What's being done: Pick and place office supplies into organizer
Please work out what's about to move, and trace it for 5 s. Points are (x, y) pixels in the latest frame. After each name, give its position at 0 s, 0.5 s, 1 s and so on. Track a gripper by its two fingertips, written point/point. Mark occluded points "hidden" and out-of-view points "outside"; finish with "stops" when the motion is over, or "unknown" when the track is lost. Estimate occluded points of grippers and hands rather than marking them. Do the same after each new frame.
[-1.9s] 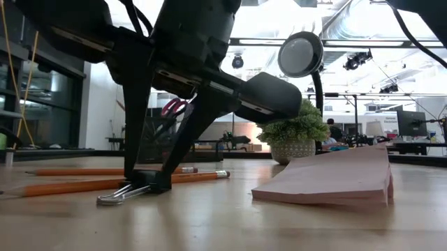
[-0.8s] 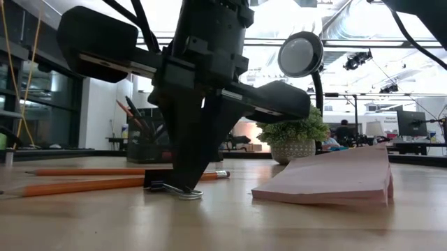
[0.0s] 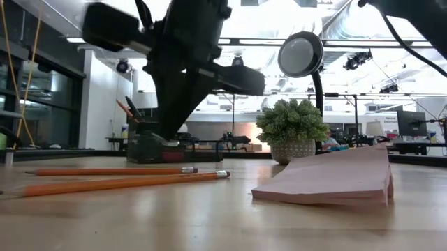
black binder clip: (155, 135) (166, 135) (163, 135) (161, 135) hidden hidden hidden hidden hidden hidden hidden
robot's right gripper: (169, 138)/(169, 138) (172, 130)/(172, 130) (161, 121)/(161, 121) (156, 123)/(156, 123) (157, 130)/(157, 127) (141, 111)/(141, 108) (174, 123)/(171, 124) (202, 161)/(199, 161) (193, 166)/(191, 165) (193, 173)/(191, 172) (196, 174)/(195, 174)

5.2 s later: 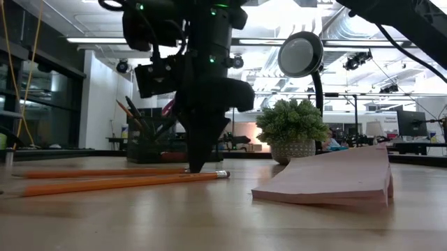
orange pencil: (104, 172) (90, 170) (94, 168) (96, 167) (96, 167) (96, 167) (96, 167) (96, 167) (95, 168) (97, 156) (100, 141)
robot's right gripper: (195, 171)/(195, 171) (173, 130)/(173, 130) (175, 144)/(174, 144) (173, 160)/(171, 158) (174, 160)/(173, 158) (170, 159)/(169, 157) (170, 159)/(168, 157) (174, 170)/(172, 168) (171, 172)/(170, 171) (172, 159)/(172, 159) (172, 138)/(172, 138)

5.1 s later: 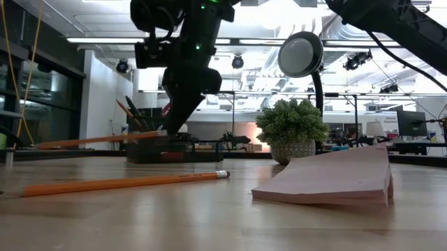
orange pencil: (101, 139) (114, 98) (125, 77) (136, 58) (148, 82) (160, 124) (164, 151) (156, 166) (163, 167) stops
robot's right gripper: (172, 134)/(172, 134) (174, 98)/(174, 98) (178, 67)/(178, 67) (177, 56)/(177, 56) (179, 43)/(179, 43) (180, 15)/(180, 15) (187, 24)/(187, 24) (192, 68)/(192, 68) (219, 113)/(219, 113) (210, 114)/(210, 114) (214, 115)/(213, 116)

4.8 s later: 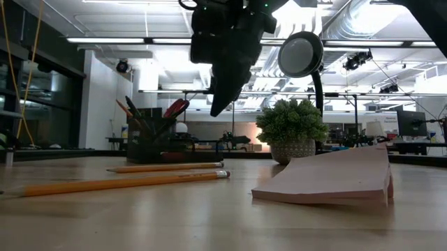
robot's left gripper: outside (100, 3)/(100, 3) (112, 19)/(112, 18) (119, 18)/(119, 18) (119, 18)/(119, 18) (118, 19)/(118, 19) (118, 19)/(118, 19) (118, 20)/(118, 20) (119, 19)/(119, 19) (107, 21)/(107, 21) (94, 2)/(94, 1)
robot's right gripper: (212, 115)/(212, 115) (217, 117)/(213, 118) (226, 122)/(221, 123) (229, 139)/(222, 140) (224, 162)/(217, 161) (220, 166)/(213, 165) (226, 169)/(218, 168) (229, 170)/(222, 168) (232, 170)/(230, 170) (232, 170)/(232, 170) (227, 148)/(227, 148)

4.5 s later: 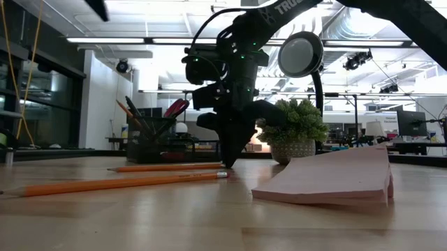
orange pencil: (168, 167) (169, 162) (171, 157) (172, 159) (174, 166) (175, 169) (176, 169) (177, 169) (178, 169) (178, 159) (179, 146)
robot's left gripper: (107, 21)/(107, 21) (94, 2)/(94, 1) (82, 43)/(82, 43) (100, 67)/(100, 67) (102, 76)/(103, 75) (102, 76)/(102, 75) (100, 78)/(100, 77) stops
robot's right gripper: (232, 170)/(232, 170) (227, 148)/(227, 148) (228, 139)/(228, 139) (228, 142)/(228, 142) (236, 161)/(236, 161) (243, 163)/(236, 163) (234, 165)/(228, 164) (243, 171)/(237, 170) (248, 170)/(246, 170) (249, 167)/(248, 167) (239, 132)/(239, 132)

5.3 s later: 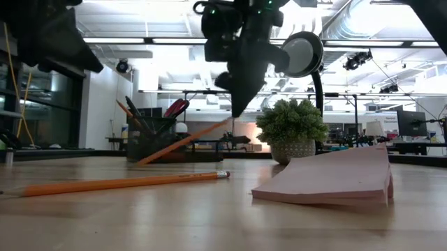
orange pencil: (182, 143) (180, 150) (179, 158) (177, 165) stops
robot's left gripper: (102, 71)/(102, 71) (120, 58)/(120, 57) (146, 71)/(146, 71) (140, 71)/(140, 71) (128, 62)/(128, 62) (134, 55)/(134, 55) (148, 41)/(147, 40) (152, 81)/(153, 71) stops
robot's right gripper: (235, 119)/(235, 119) (225, 102)/(225, 102) (227, 100)/(227, 100) (235, 71)/(235, 71) (280, 82)/(280, 82) (336, 86)/(336, 87) (428, 111)/(428, 111) outside (441, 126)/outside (360, 145)/(393, 198) (396, 158)/(423, 198)

